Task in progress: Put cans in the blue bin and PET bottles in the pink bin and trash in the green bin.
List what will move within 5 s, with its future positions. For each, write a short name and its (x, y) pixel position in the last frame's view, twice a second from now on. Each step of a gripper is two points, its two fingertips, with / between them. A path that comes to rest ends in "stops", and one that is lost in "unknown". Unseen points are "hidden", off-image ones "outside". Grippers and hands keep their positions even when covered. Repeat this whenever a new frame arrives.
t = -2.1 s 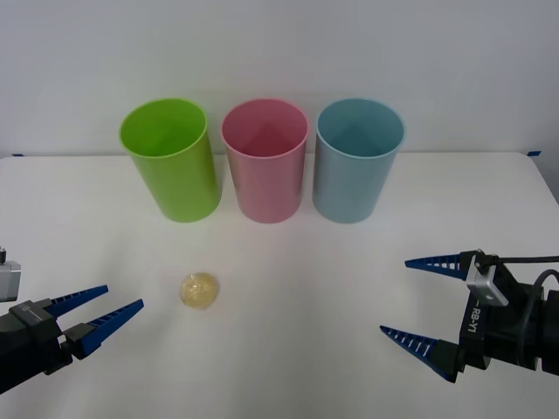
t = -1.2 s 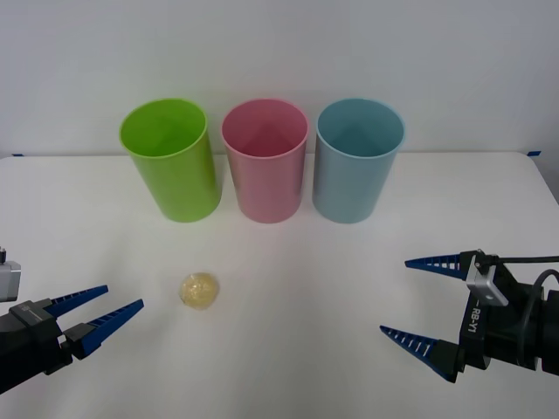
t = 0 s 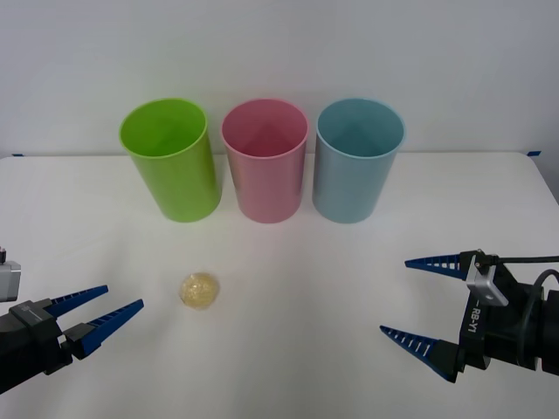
robot's left gripper: (139, 305)/(106, 290) (140, 306)/(108, 291) (157, 316)/(125, 301) (177, 301)/(139, 295) (180, 297)/(143, 291) (175, 310)/(137, 297) (179, 313)/(142, 294) (193, 307)/(158, 286) (207, 304)/(173, 283) (213, 308)/(179, 286) (219, 300)/(185, 280)

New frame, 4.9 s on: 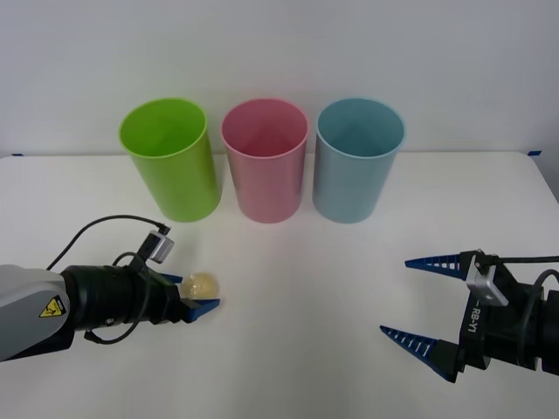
plastic-wrapped yellow bun: (200, 291) (201, 290) (200, 289) (199, 289) (192, 282) (179, 268) (162, 254) (146, 240) (117, 210) (76, 161) (56, 109)
robot's left gripper: (217, 302)/(183, 281) (221, 297)/(188, 277) (214, 298)/(191, 284) (205, 293)/(204, 292) (204, 291)/(203, 290) (191, 270)/(189, 269) (179, 265)/(178, 264) (166, 248)/(165, 247) (133, 211)/(132, 210) (94, 160)/(92, 159) (74, 109)/(72, 108)

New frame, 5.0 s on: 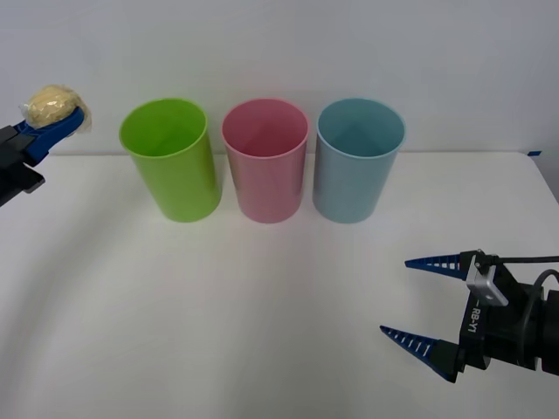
plastic-wrapped yellow bun: (56, 109) (85, 98) (114, 88) (123, 92) (128, 98) (134, 104) hidden hidden hidden hidden hidden
robot's left gripper: (74, 109)/(72, 108) (94, 77)/(92, 77) (129, 85)/(127, 85) (143, 96)/(141, 95) (146, 109)/(145, 109) (150, 107)/(137, 106) (167, 106)/(125, 102) (167, 100)/(124, 96) (160, 63)/(126, 62) (111, 85)/(92, 83) (81, 146)/(65, 137)

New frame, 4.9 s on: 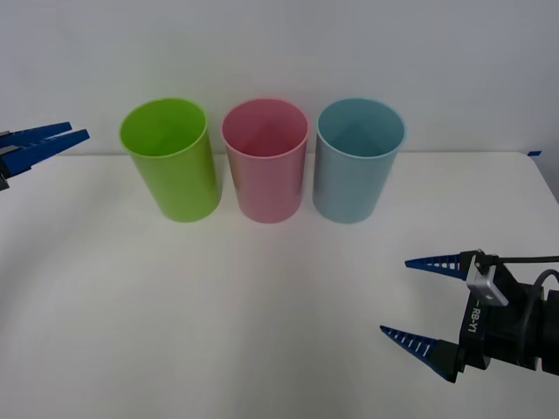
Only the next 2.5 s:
robot's left gripper: (82, 138)/(67, 129) (88, 206)/(68, 194) (99, 257)/(77, 242) (104, 301)/(78, 283) (105, 317)/(78, 299) (99, 325)/(73, 306)

